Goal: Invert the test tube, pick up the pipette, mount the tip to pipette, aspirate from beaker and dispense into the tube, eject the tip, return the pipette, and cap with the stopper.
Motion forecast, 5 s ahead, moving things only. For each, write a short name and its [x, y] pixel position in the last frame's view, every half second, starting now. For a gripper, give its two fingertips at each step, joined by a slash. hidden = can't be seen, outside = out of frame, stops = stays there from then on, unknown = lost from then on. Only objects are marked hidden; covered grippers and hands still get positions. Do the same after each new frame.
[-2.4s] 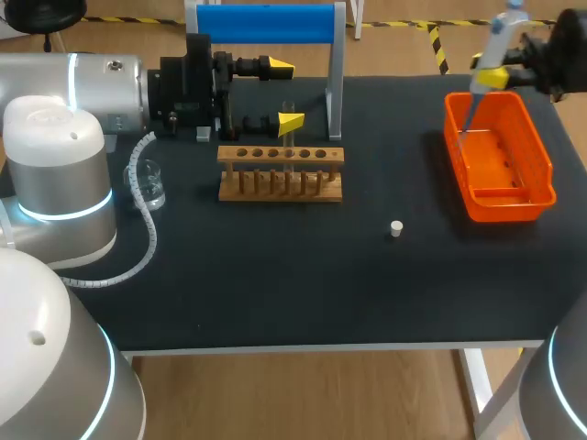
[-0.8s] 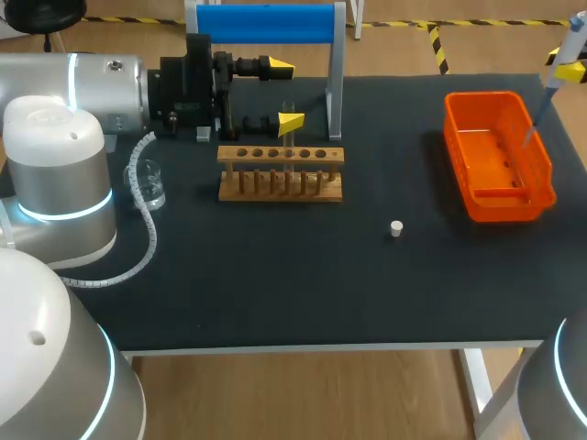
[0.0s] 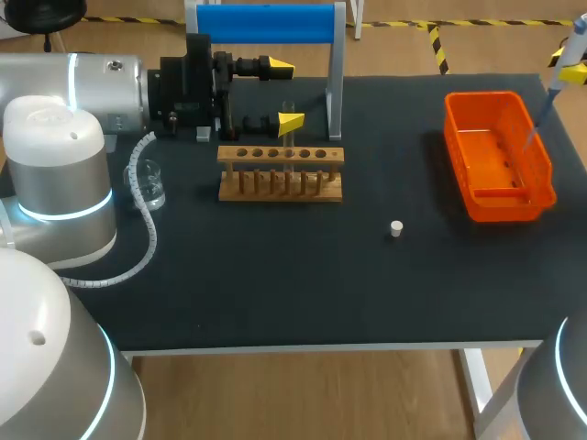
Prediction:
robot's left gripper: [295, 72]/[304, 114] [295, 72]/[304, 114] [295, 72]/[304, 114] [300, 65]/[309, 108] [378, 37]/[392, 78] [463, 23]/[482, 63] [520, 16]/[543, 54] [537, 16]/[561, 54] stops

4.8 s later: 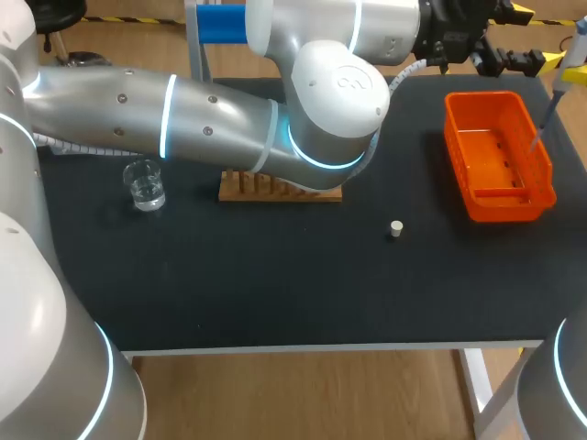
robot's left gripper: [536, 17]/[561, 55] [534, 18]/[559, 54] [537, 4]/[566, 36] [560, 6]/[569, 16] outside outside outside outside outside outside outside

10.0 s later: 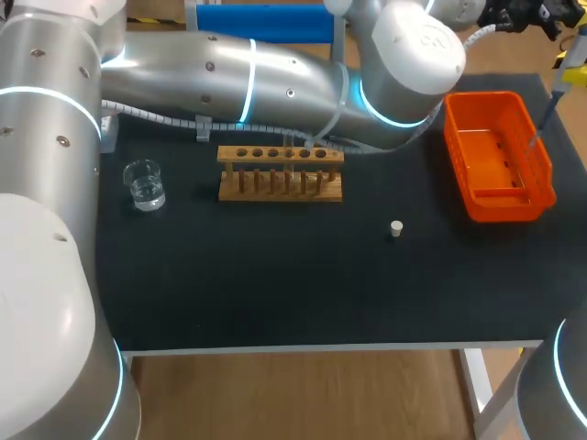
robot's left gripper: outside outside outside outside outside outside [585, 39]/[585, 39] [582, 25]/[583, 25] outside outside/[564, 18] [491, 11]/[510, 42]

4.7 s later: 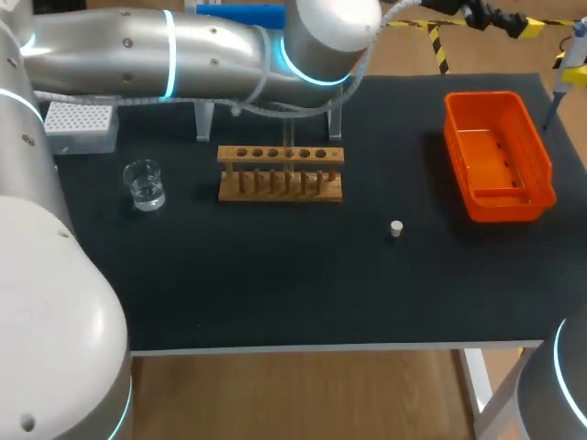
white and blue pipette: [569, 71] [569, 71] [569, 71] [569, 71] [569, 71] [569, 71] [569, 71] [569, 71] [569, 71] [545, 73] [494, 80]
robot's left gripper: outside/[543, 24] [465, 22]/[486, 53] [430, 41]/[452, 71] [430, 40]/[450, 74] [402, 46]/[415, 80] [356, 58]/[368, 92] [323, 59]/[334, 91] [317, 62]/[328, 93] stops
robot's right gripper: [559, 73]/[553, 64] [559, 73]/[553, 64] [559, 73]/[553, 64] [559, 73]/[553, 64] [559, 73]/[553, 64] [559, 73]/[553, 64] [559, 73]/[553, 64] [559, 73]/[553, 64] [559, 73]/[553, 64] [548, 75]/[540, 66] [477, 90]/[470, 82]

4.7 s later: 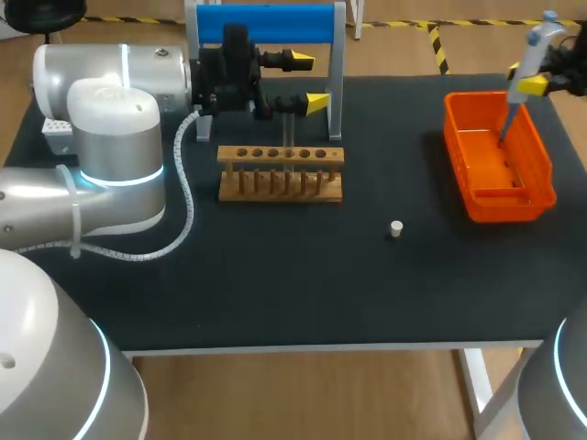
white and blue pipette: [526, 74] [466, 85] [409, 103] [373, 112] [348, 107] [335, 104] [322, 102] [318, 98] [318, 95] stops
robot's left gripper: [315, 63]/[328, 95] [315, 63]/[328, 95] [315, 63]/[328, 95] [315, 63]/[328, 95] [315, 63]/[328, 95] [315, 63]/[328, 95] [315, 63]/[328, 95] [320, 73]/[325, 85] stops
robot's right gripper: [513, 84]/[505, 76] [449, 94]/[442, 86] [393, 118]/[387, 109] [359, 126]/[353, 117] [332, 119]/[327, 110] [314, 116]/[311, 106] [305, 115]/[302, 105] [303, 109]/[301, 99] [304, 115]/[300, 100] [335, 120]/[325, 86] [379, 85]/[379, 56]

